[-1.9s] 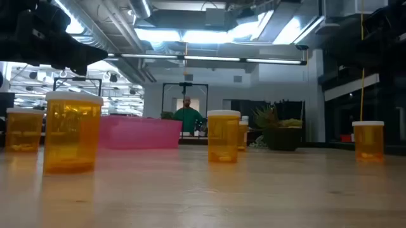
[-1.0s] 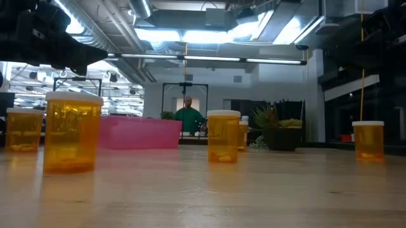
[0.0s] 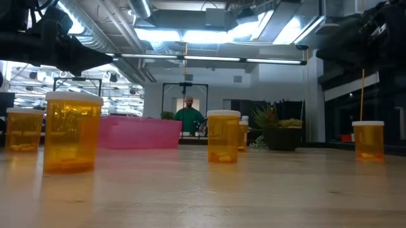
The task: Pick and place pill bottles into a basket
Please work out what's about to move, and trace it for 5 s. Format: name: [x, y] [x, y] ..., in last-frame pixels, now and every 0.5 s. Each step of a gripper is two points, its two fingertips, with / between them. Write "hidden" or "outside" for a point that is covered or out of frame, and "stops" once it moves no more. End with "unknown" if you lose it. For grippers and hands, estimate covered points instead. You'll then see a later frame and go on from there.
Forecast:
robot's left gripper: [112, 61]/[112, 61] [112, 49]/[112, 49] [124, 53]/[124, 53] stops
robot's right gripper: [320, 52]/[320, 53] [321, 48]/[321, 49] [330, 58]/[330, 58] [347, 62]/[346, 63] [381, 67]/[381, 67] outside outside outside outside outside [403, 137]/outside

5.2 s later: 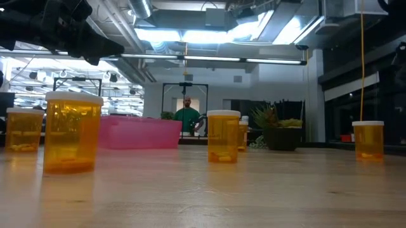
amber pill bottle with white cap: [369, 141] [369, 141] [368, 141] [363, 141] [357, 141] stops
robot's right gripper: [400, 140]/outside [395, 139]/outside [385, 160]/[398, 161] [373, 161]/[387, 160] [366, 159]/[381, 160] [366, 159]/[381, 159] [367, 159]/[380, 159] [365, 159]/[381, 159] [361, 159]/[382, 159] [352, 159]/[373, 158] [340, 155]/[363, 154]

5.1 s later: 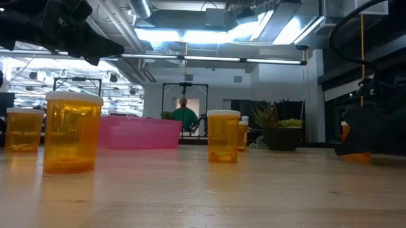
amber pill bottle with white cap: [357, 141] [357, 141] [357, 141] [355, 135] [351, 118] [341, 61] [333, 20] [312, 15] [288, 19] [257, 37] [243, 50]
robot's left gripper: [124, 51]/[124, 51] [124, 51]/[124, 51] [124, 51]/[124, 51] [124, 51]/[124, 51] [124, 51]/[124, 51] [123, 50]/[123, 50] [122, 43]/[122, 43] [123, 45]/[120, 42] [127, 51]/[120, 44] [133, 50]/[127, 40] [167, 46]/[167, 39]
robot's right gripper: [341, 155]/[363, 154] [343, 155]/[360, 154] [345, 154]/[359, 152] [345, 154]/[358, 152] [340, 134]/[352, 132] [331, 73]/[332, 78] [333, 24]/[319, 37] [301, 25]/[290, 37] [281, 27]/[272, 38] [250, 47]/[243, 55] [234, 57]/[229, 64]

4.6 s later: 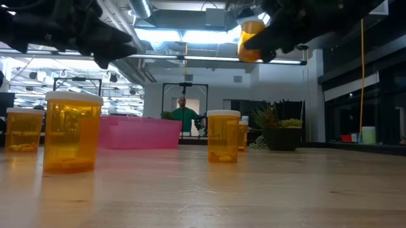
amber pill bottle with white cap: [251, 41] [240, 52] stops
robot's left gripper: [139, 50]/[134, 40] [173, 40]/[174, 33] [190, 53]/[192, 44] [207, 49]/[211, 40] [220, 48]/[224, 38] [235, 47]/[240, 35] [234, 52]/[240, 40] [242, 53]/[248, 41] stops
robot's right gripper: [244, 46]/[238, 54] [234, 56]/[229, 62] stops

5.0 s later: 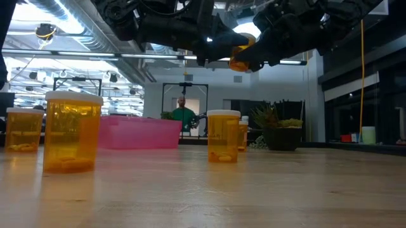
amber pill bottle with white cap: [242, 53] [242, 53] [238, 51] [219, 38] [191, 43] [160, 54] [137, 66] [132, 78] [132, 88] [133, 97] [135, 106]
robot's left gripper: [243, 51]/[248, 43] [243, 49]/[247, 42] [241, 48]/[245, 40] [221, 34]/[223, 28] [194, 40]/[195, 35] [161, 50]/[165, 46] [131, 65]/[139, 63] [128, 75]/[136, 74] [134, 87]/[142, 85] [133, 98]/[142, 98] [136, 108]/[145, 108]
robot's right gripper: [236, 57]/[230, 62] [236, 54]/[228, 62] [241, 58]/[233, 66] [255, 58]/[246, 66] [258, 78]/[255, 81] [270, 73]/[270, 73] [272, 75]/[271, 75] [271, 72]/[271, 72] [270, 69]/[270, 69] [271, 72]/[271, 72] [272, 77]/[272, 77]

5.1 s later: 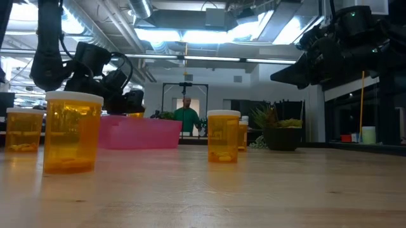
robot's left gripper: [135, 111]/[144, 111] [132, 120]/[141, 120] [132, 122]/[142, 122] [132, 122]/[142, 122] [132, 123]/[142, 124] [131, 125]/[141, 126] [134, 125]/[144, 126] [130, 124]/[141, 125] [133, 120]/[144, 121] [137, 108]/[148, 110] [147, 83]/[154, 82]

